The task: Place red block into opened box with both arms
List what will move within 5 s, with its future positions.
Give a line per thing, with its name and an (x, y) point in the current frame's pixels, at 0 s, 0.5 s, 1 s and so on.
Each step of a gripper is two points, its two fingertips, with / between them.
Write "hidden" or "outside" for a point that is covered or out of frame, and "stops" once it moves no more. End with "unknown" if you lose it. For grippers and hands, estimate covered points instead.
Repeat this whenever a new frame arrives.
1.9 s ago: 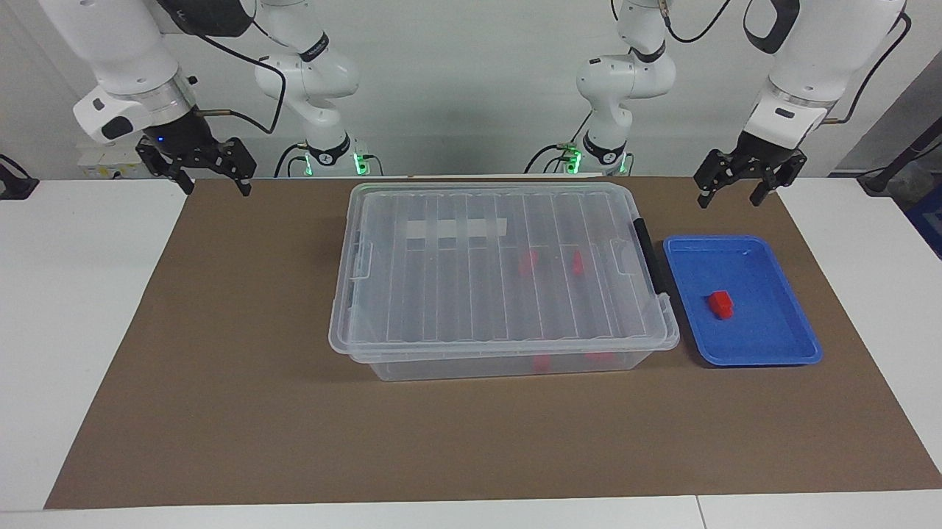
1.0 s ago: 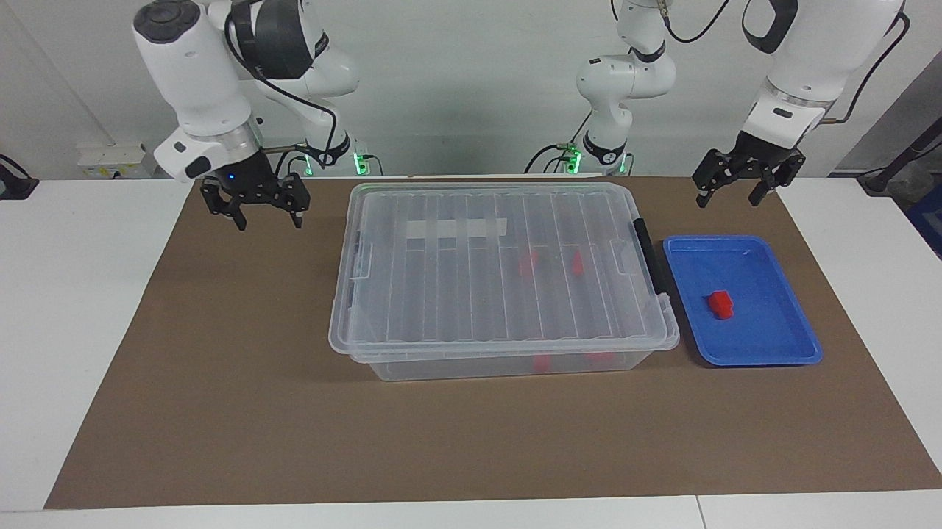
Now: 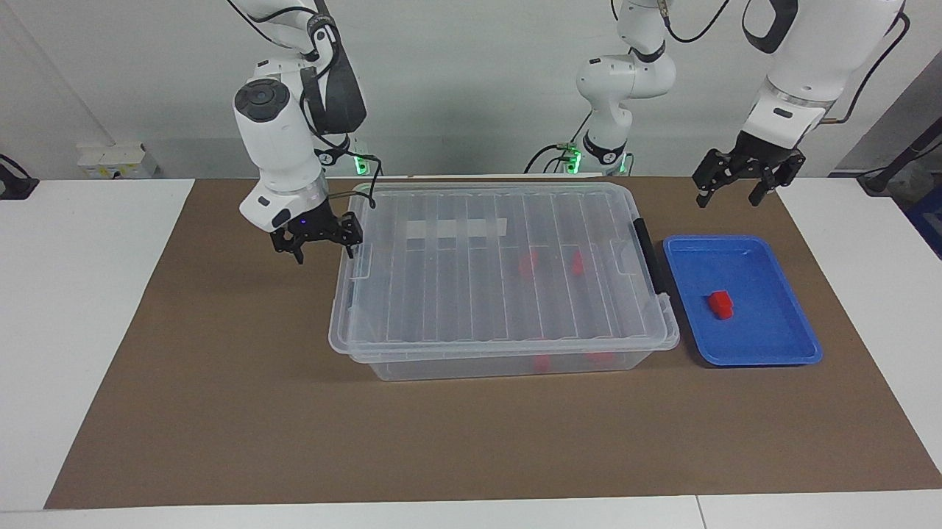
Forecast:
clear plastic box lid: (497, 264) (497, 264) (496, 264) (489, 264) (473, 264) (462, 265) (442, 266) (429, 266) (423, 266) (418, 266) (411, 266)
robot's left gripper: (705, 204)/(753, 201) (705, 204)/(753, 201) (705, 204)/(754, 201) (705, 203)/(754, 201) (705, 203)/(754, 200) (714, 203)/(762, 200) (756, 211)/(805, 209) (748, 250)/(791, 245) (728, 275)/(765, 267) (720, 299)/(755, 289) (713, 310)/(748, 303)
robot's right gripper: (303, 260)/(349, 255) (306, 260)/(351, 256) (306, 261)/(351, 256) (303, 261)/(348, 257) (280, 265)/(325, 260) (265, 265)/(311, 262) (252, 265)/(298, 264) (240, 264)/(286, 264) (232, 261)/(278, 262) (227, 261)/(273, 261) (219, 260)/(266, 261)

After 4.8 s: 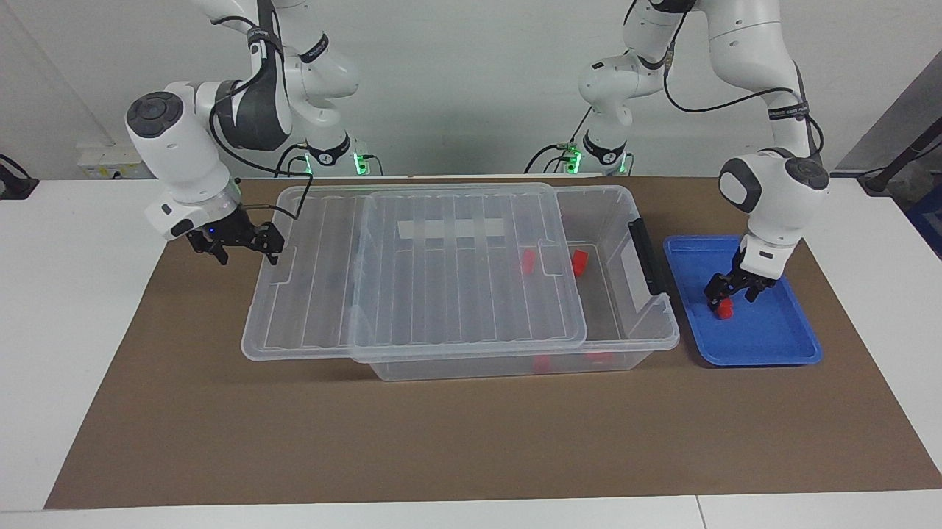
clear plastic box lid: (417, 266) (400, 267) (392, 267) (384, 267) stops
red block: (721, 304) (721, 304) (722, 305) (725, 303) (737, 273) (687, 245) (637, 251) (609, 267) (594, 279) (594, 288) (596, 300)
robot's left gripper: (714, 311)/(748, 302) (710, 307)/(746, 301) (706, 305)/(737, 300) (715, 305)/(729, 304) (732, 269)/(747, 268) (660, 243)/(675, 239) (623, 255)/(638, 251) (593, 272)/(607, 268) (584, 284)/(598, 281) (587, 300)/(600, 296) (586, 306)/(599, 303)
robot's right gripper: (223, 261)/(270, 261) (209, 260)/(256, 261) (200, 259)/(248, 260) (192, 256)/(240, 258) (181, 243)/(232, 246) (174, 194)/(226, 196) (175, 191)/(226, 194) (180, 192)/(232, 194) stops

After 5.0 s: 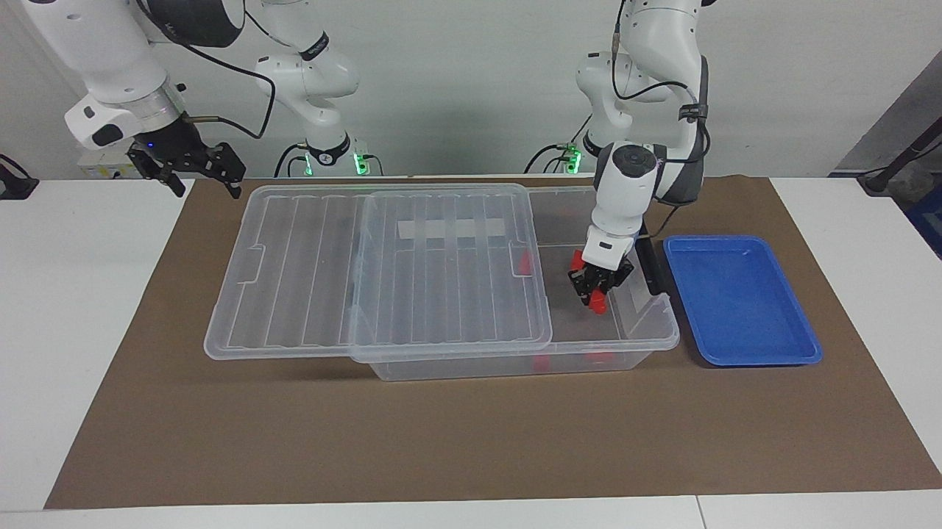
robot's left gripper: (586, 306)/(599, 302) (585, 316)/(597, 312) (583, 317)/(601, 312) (575, 316)/(609, 306) (582, 293)/(619, 282) (582, 267)/(621, 256) (636, 230)/(681, 222) (708, 220)/(754, 215) (717, 215)/(764, 210) (710, 211)/(758, 207) (706, 211)/(756, 208)

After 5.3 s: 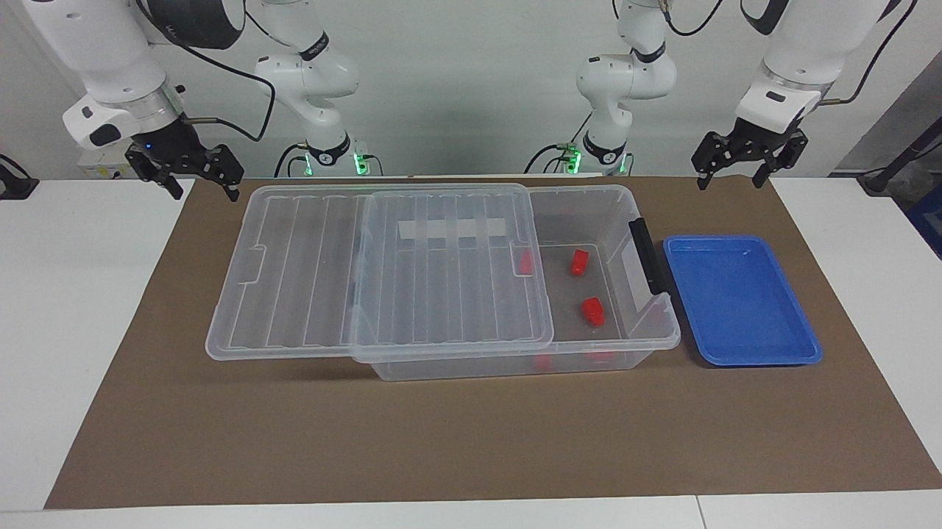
clear plastic box lid: (384, 267) (384, 267) (384, 267) (384, 267) (384, 267) (384, 267) (384, 267) (384, 267) (398, 267) (434, 266) (469, 266)
robot's right gripper: (181, 195)/(234, 197) (181, 195)/(233, 197) (181, 195)/(233, 197) (181, 195)/(233, 197) (180, 197)/(233, 199) (168, 241)/(199, 241) (195, 285)/(195, 285) (211, 291)/(211, 291) (237, 293)/(237, 293) (270, 293)/(270, 293) (302, 291)/(303, 291)

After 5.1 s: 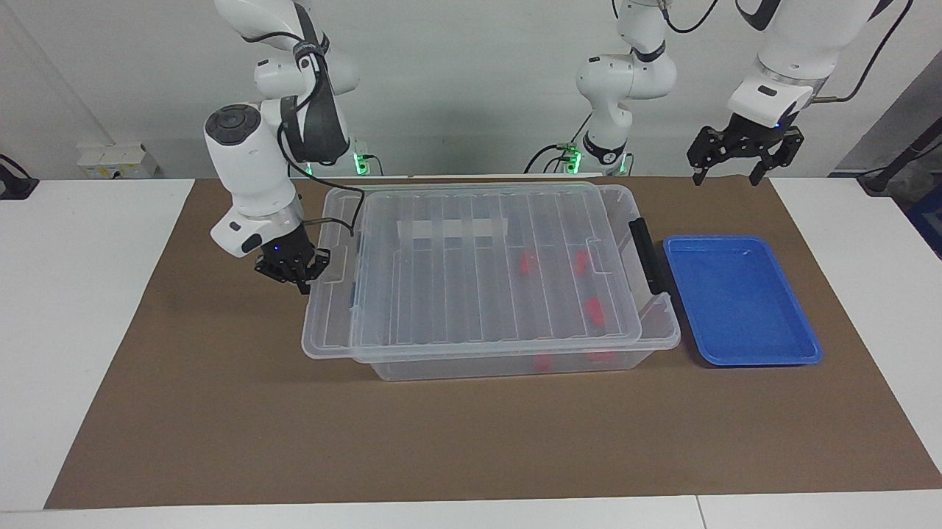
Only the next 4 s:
clear plastic box lid: (473, 266) (486, 264) (490, 264) (500, 264) stops
robot's right gripper: (305, 290)/(306, 290) (321, 288)/(322, 288) (326, 287)/(326, 287) (337, 285)/(337, 285) (332, 286)/(333, 286) (279, 259)/(279, 259) (212, 210)/(230, 211) (180, 186)/(233, 190) (183, 186)/(236, 189)

